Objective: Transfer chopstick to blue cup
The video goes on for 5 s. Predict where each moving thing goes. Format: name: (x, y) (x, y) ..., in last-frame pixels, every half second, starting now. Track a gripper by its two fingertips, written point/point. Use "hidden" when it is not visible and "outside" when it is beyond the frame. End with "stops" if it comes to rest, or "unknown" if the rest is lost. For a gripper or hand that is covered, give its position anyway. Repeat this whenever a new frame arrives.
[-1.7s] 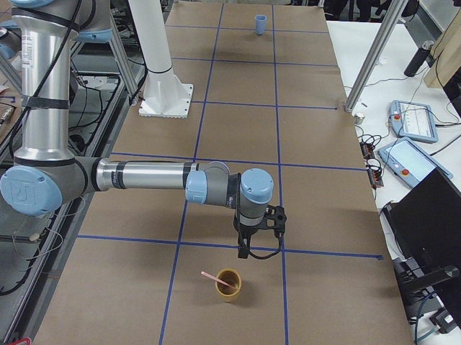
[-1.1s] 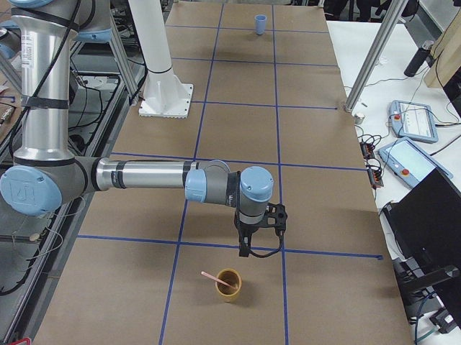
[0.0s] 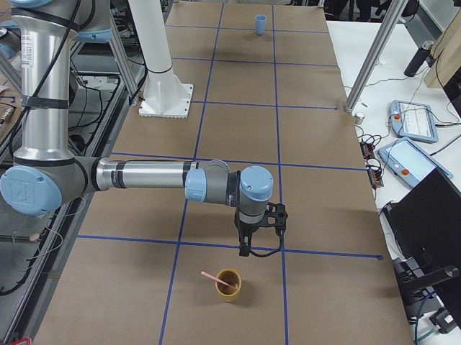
robot's left gripper: outside/(264, 2) outside/(265, 2) outside/(266, 2) outside/(266, 3) (265, 1)/(264, 6) (263, 8)/(263, 13) (263, 14)/(262, 19) (262, 15)/(261, 20) (262, 17)/(261, 22) (262, 19)/(260, 24) (262, 23)/(261, 24)
robot's right gripper: (244, 226)/(243, 252) (245, 225)/(244, 251) (246, 225)/(245, 251) (247, 224)/(246, 250) (249, 223)/(248, 248) (249, 222)/(249, 247) (249, 222)/(249, 247) (250, 220)/(249, 246) stops

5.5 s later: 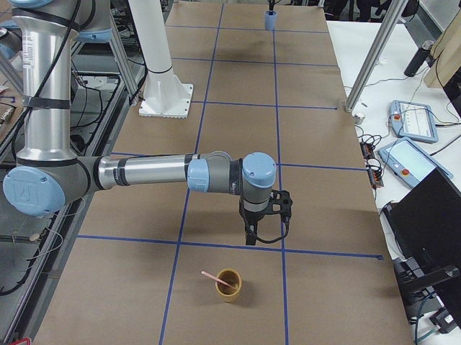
blue cup: (270, 21) (286, 29) (276, 51) (265, 72) (264, 83) (263, 93) (262, 96) stops
robot's left gripper: (271, 19)/(271, 19) (287, 25)/(287, 25) (283, 51)/(283, 51) (261, 70)/(261, 70) (259, 84)/(260, 84) (261, 88)/(261, 88) (261, 90)/(262, 91) (266, 75)/(270, 83) (273, 58)/(276, 66) (273, 54)/(277, 62) (271, 51)/(275, 59)
robot's right gripper: (249, 216)/(250, 241) (250, 212)/(251, 237) (249, 212)/(250, 237) (250, 209)/(251, 234) (250, 208)/(251, 233) (250, 208)/(251, 233) (250, 207)/(251, 232) (252, 206)/(253, 231) (249, 232)/(253, 260) (235, 258)/(235, 287) (219, 258)/(215, 288)

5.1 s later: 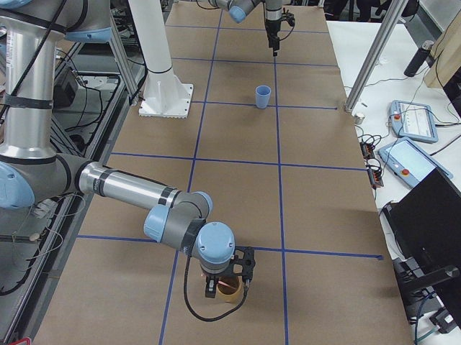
robot's right gripper: (216, 258)/(212, 288) (214, 264)/(211, 286) (215, 269)/(213, 282) (214, 272)/(213, 277) (214, 268)/(213, 278) (214, 266)/(212, 279) (213, 267)/(211, 280) (213, 267)/(210, 280) (211, 266)/(209, 280) (210, 268)/(208, 279) (209, 272)/(209, 275)

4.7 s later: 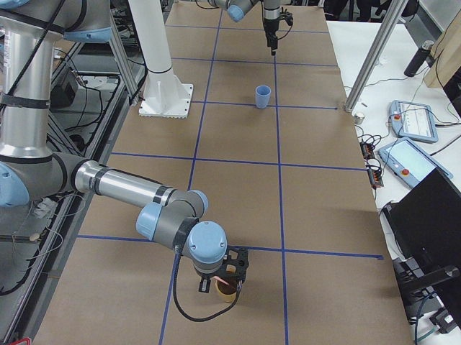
pink chopstick: (216, 277) (219, 274) (221, 269) (225, 252) (250, 226) (275, 200) (300, 142) (299, 110) (283, 94) (266, 78) (261, 79)
robot's left gripper: (270, 50)/(273, 58) (270, 50)/(273, 57) (269, 50)/(273, 57) (269, 50)/(273, 58) (269, 50)/(273, 58) (268, 48)/(271, 55) (268, 45)/(272, 52) (276, 31)/(278, 37) (283, 17)/(284, 25) stops
robot's right gripper: (209, 269)/(208, 278) (210, 271)/(209, 274) (211, 263)/(210, 266) (201, 248)/(201, 251) (202, 240)/(202, 243) (262, 190)/(263, 193) (298, 128)/(299, 130) (288, 89)/(289, 90) (270, 68)/(270, 69) (256, 65)/(256, 66) (251, 68)/(251, 69)

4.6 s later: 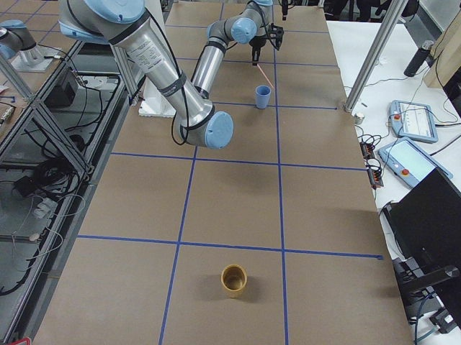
pink chopstick: (264, 75) (260, 79) (256, 83) (256, 86) (256, 89) stops
robot's left gripper: (284, 16)/(284, 24) (283, 17)/(284, 24) (283, 17)/(284, 24) (283, 17)/(284, 24) (284, 17)/(284, 24) (284, 16)/(284, 23) (282, 11)/(283, 17) outside/(273, 6) outside stops
robot's right gripper: (255, 66)/(255, 67) (250, 68)/(250, 69) (247, 71)/(247, 72) (248, 75)/(248, 76) (250, 74)/(249, 80) (262, 64)/(260, 78) (276, 99)/(276, 114) (272, 165)/(278, 184) (259, 216)/(263, 240) (261, 217)/(265, 243) (251, 229)/(253, 256)

